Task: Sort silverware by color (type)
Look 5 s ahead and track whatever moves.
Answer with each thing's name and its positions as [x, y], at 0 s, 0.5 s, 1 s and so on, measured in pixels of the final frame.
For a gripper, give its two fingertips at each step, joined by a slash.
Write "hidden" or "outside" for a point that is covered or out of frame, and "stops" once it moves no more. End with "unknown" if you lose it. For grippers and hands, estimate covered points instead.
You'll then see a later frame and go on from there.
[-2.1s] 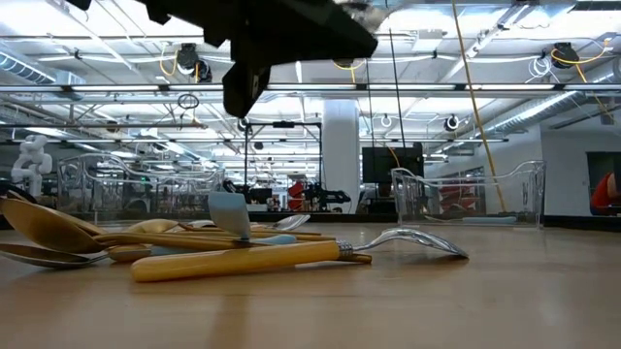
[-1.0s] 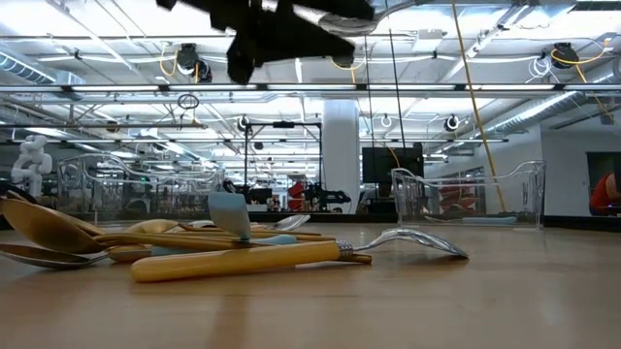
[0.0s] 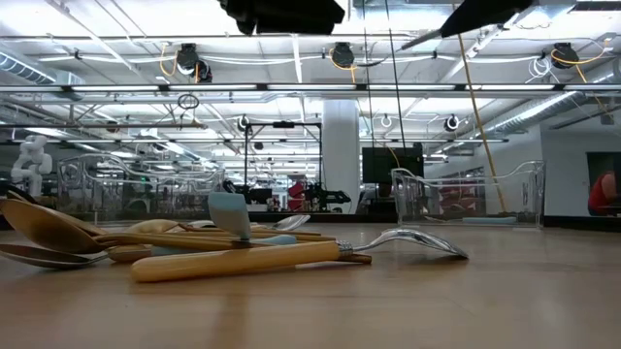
spoon with light blue handle: [408, 47] [426, 86] [442, 122] [446, 145] [449, 168] [452, 187] [459, 219] stops
robot's left gripper: [333, 29]/[342, 19] [318, 66]/[324, 61] [320, 66]/[326, 56] [313, 63]/[314, 49] [304, 63]/[303, 48] [304, 63]/[303, 47] [306, 60]/[306, 42] [306, 60]/[306, 43] [301, 71]/[301, 56] [261, 118]/[239, 117] [216, 127]/[153, 130]
robot's right gripper: [434, 46]/[435, 47] [451, 78]/[452, 79] [458, 111]/[460, 112] [459, 137]/[461, 137] [458, 164]/[460, 163] [459, 167]/[460, 167] [456, 166]/[458, 166] [450, 159]/[454, 159] [441, 102]/[442, 107] [435, 74]/[428, 82] [437, 85]/[419, 94]

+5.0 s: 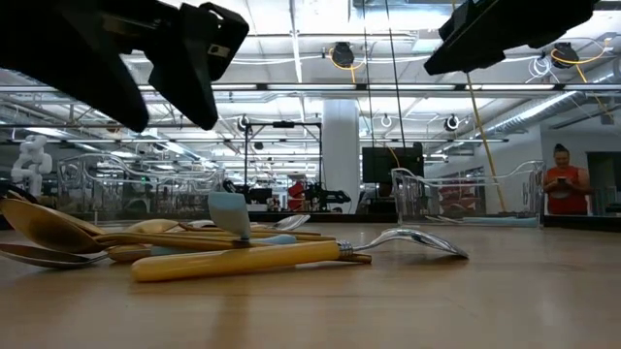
spoon with light blue handle: [234, 219] [234, 219] [244, 219] [257, 222] [277, 204] [305, 158] [333, 112] [333, 112] [335, 102] [349, 78] [354, 76]
spoon with yellow handle: [297, 255] [297, 255] [311, 256] stops
robot's left gripper: [216, 127]/[153, 130] [239, 153]/[171, 172] [287, 239]/[217, 269] [283, 230]/[231, 248] [285, 233]/[272, 237] [338, 205]/[330, 208] [374, 102]/[369, 101] [376, 99]/[376, 97] [365, 81]/[368, 81] [384, 46]/[388, 46] [389, 46]/[393, 45]
robot's right gripper: [437, 85]/[419, 94] [407, 57]/[391, 72] [406, 57]/[391, 72] [406, 65]/[391, 79] [409, 74]/[394, 86] [423, 109]/[407, 113] [468, 60]/[448, 67] [480, 48]/[450, 48] [417, 30]/[408, 42] [417, 46]/[410, 59] [412, 46]/[405, 60]

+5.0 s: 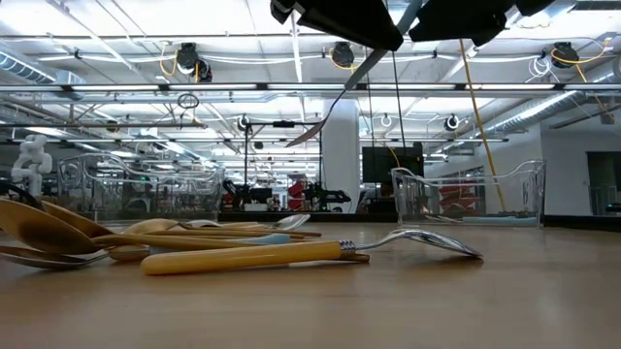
spoon with light blue handle: [354, 76] [351, 80] [349, 80] [383, 68] [419, 61] [441, 55] [453, 48] [458, 58] [463, 81] [457, 108] [445, 132]
robot's left gripper: [389, 46]/[393, 45] [387, 48]/[391, 48] [387, 48]/[394, 47] [369, 20]/[393, 8] [350, 39]/[371, 33] [399, 34]/[426, 15] [386, 56]/[409, 32] [377, 57]/[399, 31] [378, 52]/[399, 28] [387, 38]/[407, 7] [388, 22]/outside
robot's right gripper: [412, 46]/[405, 60] [392, 45]/[387, 58] [391, 52]/[388, 57] [413, 39]/[410, 44] [450, 40]/[448, 42] [474, 29]/[472, 32] [481, 24]/[480, 26] [480, 34]/[480, 35] [483, 55]/[485, 56] [470, 87]/[471, 87] [451, 110]/[453, 110]

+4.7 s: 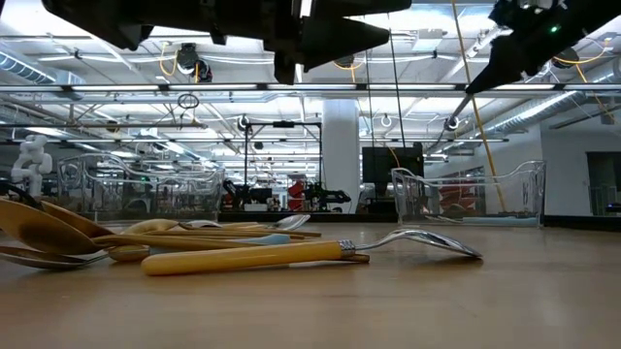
spoon with light blue handle: [451, 119] [441, 141] [446, 159] [451, 178] [457, 188] [472, 214] [475, 219] stops
robot's left gripper: [387, 33]/[407, 0] [388, 18]/outside [387, 10]/outside [387, 16]/outside [387, 16]/outside [386, 25]/outside [364, 105]/[378, 87] [339, 146]/[354, 133] [322, 134]/[335, 106] [323, 195]/[337, 203] [325, 225]/[341, 240]
robot's right gripper: [460, 99]/[462, 98] [449, 122]/[450, 121] [447, 151]/[449, 150] [450, 156]/[452, 156] [454, 159]/[457, 158] [446, 123]/[449, 127] [451, 60]/[445, 74] [456, 67]/[442, 81] [465, 66]/[442, 82] [456, 56]/[431, 70] [460, 66]/[435, 79]

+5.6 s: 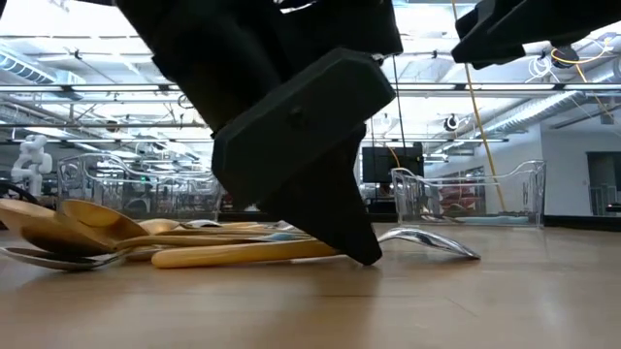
spoon with yellow handle: [315, 248] [367, 236] [386, 202] [325, 86] [277, 7] hidden hidden hidden hidden hidden [422, 15]
gold spoon: [171, 239] [184, 237] [195, 245] stops
spoon with light blue handle: [149, 250] [164, 248] stops
robot's left gripper: [360, 252]/[372, 266] [392, 250]/[393, 251] [419, 192]/[420, 192] [389, 63]/[389, 63] outside outside outside outside outside outside outside
robot's right gripper: [475, 71]/[446, 83] [488, 76]/[457, 88] [484, 62]/[457, 75] [494, 84]/[471, 92] [407, 30]/[395, 46] outside outside outside outside outside [406, 54]/[404, 56]

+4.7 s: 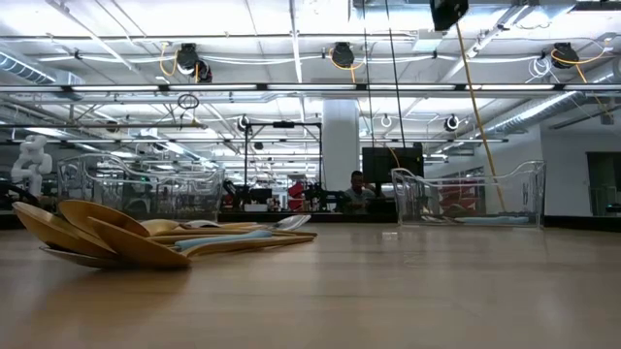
spoon with yellow handle: hidden [422, 15] [417, 20] [413, 23] [411, 23] [403, 20] [379, 15] [355, 9] [291, 9] [226, 44] [192, 89]
robot's left gripper: outside outside outside [378, 35]/[439, 13] [388, 30]/[431, 17] [394, 24]/[432, 11] [412, 26]/[421, 24] outside outside [212, 60]/[213, 61] [174, 98]/[175, 98]
robot's right gripper: outside [406, 72]/[405, 74] [402, 86]/[401, 87] [398, 86]/[397, 88] [397, 83]/[396, 85] [397, 83]/[397, 85] [398, 85]/[397, 87] [413, 96]/[409, 101] [465, 73]/[454, 80] [469, 70]/[456, 74] [473, 81]/[459, 82]

